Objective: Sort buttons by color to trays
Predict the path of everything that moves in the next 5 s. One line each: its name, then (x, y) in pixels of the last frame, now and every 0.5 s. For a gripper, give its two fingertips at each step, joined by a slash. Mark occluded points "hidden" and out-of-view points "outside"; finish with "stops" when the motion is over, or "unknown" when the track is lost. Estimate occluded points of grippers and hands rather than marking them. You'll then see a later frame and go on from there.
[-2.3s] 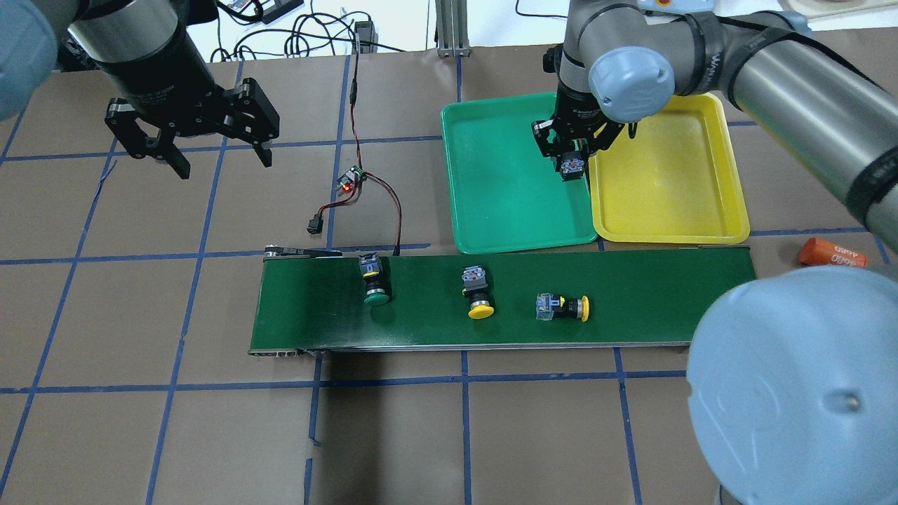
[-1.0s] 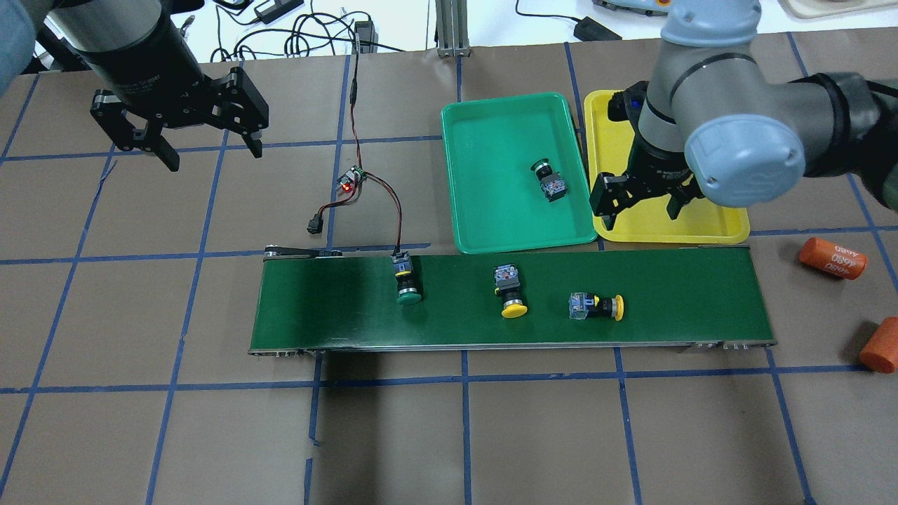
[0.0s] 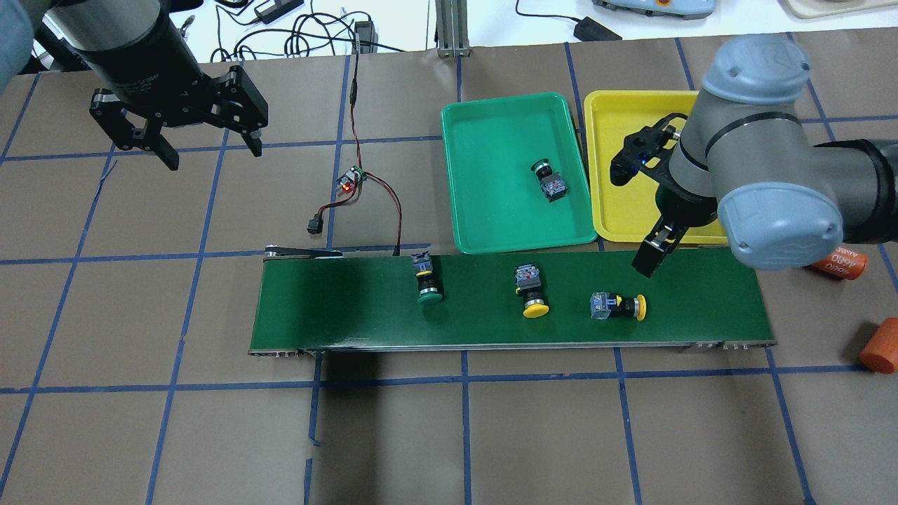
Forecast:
green push button: (427, 278) (441, 278) (448, 278) (458, 278) (470, 278) (482, 278) (493, 276) (503, 276) (514, 276) (525, 275) (535, 275)
yellow push button: (619, 306) (633, 306) (640, 305) (652, 292) (665, 276) (678, 258) (686, 176) (683, 182) hidden hidden hidden
yellow push button: (532, 290) (547, 290) (554, 290) (565, 290) (578, 289) (590, 289) (600, 289) (611, 288) (622, 288) (633, 288) (643, 288)
robot's right gripper: (648, 270)/(673, 227) (660, 301)/(666, 252) (649, 311)/(649, 260) (647, 333)/(642, 279) (659, 320)/(655, 290) (672, 260)/(670, 241) (681, 177)/(679, 161) (685, 188)/(682, 156) (675, 219)/(687, 173) (636, 265)/(678, 233) (629, 301)/(674, 280)

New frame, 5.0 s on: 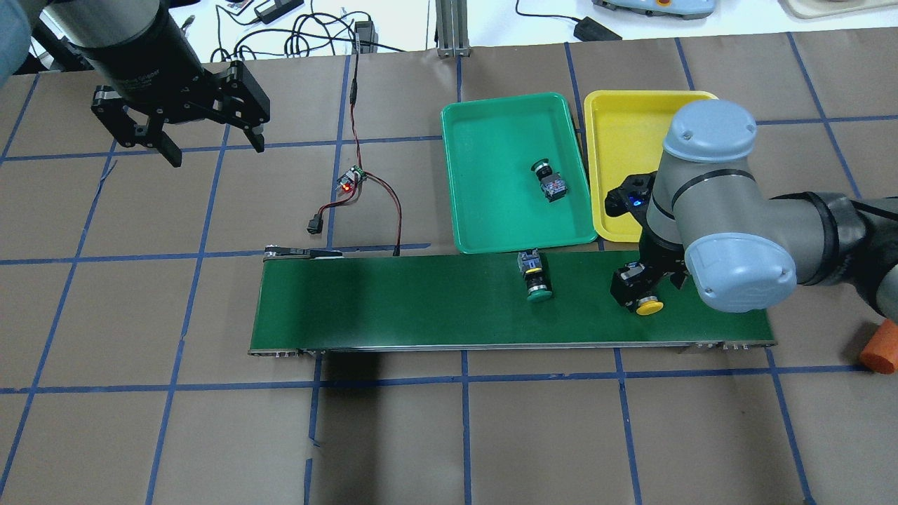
green push button: (535, 275) (545, 275) (556, 275) (568, 274) (578, 274) (590, 274) (597, 272) (593, 257) (565, 198) (529, 187) (542, 213)
yellow push button: (643, 288) (649, 277) (651, 250) (648, 173) (652, 182) hidden hidden hidden hidden (654, 188) (654, 188)
robot's right gripper: (629, 299)/(675, 277) (635, 310)/(663, 297) (643, 270)/(663, 259) (642, 196)/(660, 185) (635, 197)/(673, 173) (610, 250)/(657, 229) (577, 299)/(621, 278) (585, 281)/(606, 271) (559, 206)/(579, 196) (519, 187)/(546, 174) (525, 177)/(569, 151)

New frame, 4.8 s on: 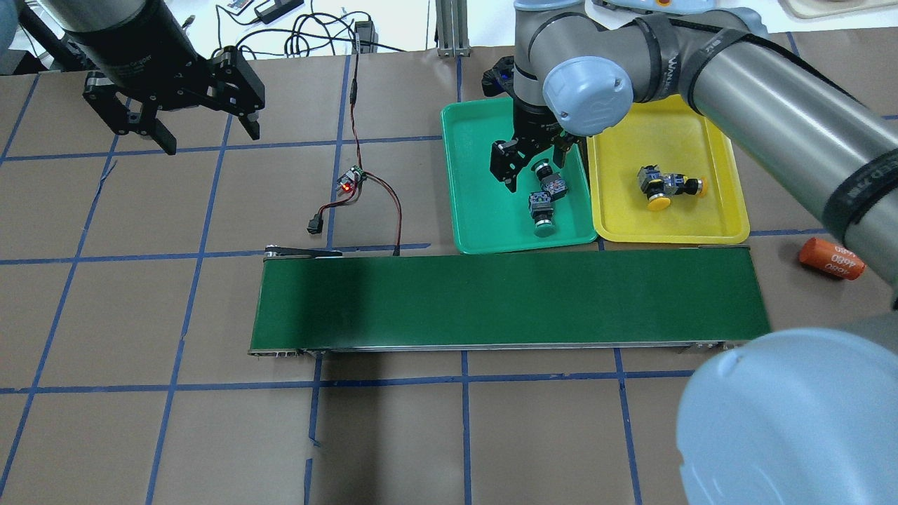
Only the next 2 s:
robot's right gripper: (516, 182)/(559, 160) (551, 169)/(599, 138) (599, 167)/(667, 143) (607, 163)/(686, 150) (607, 156)/(688, 154)

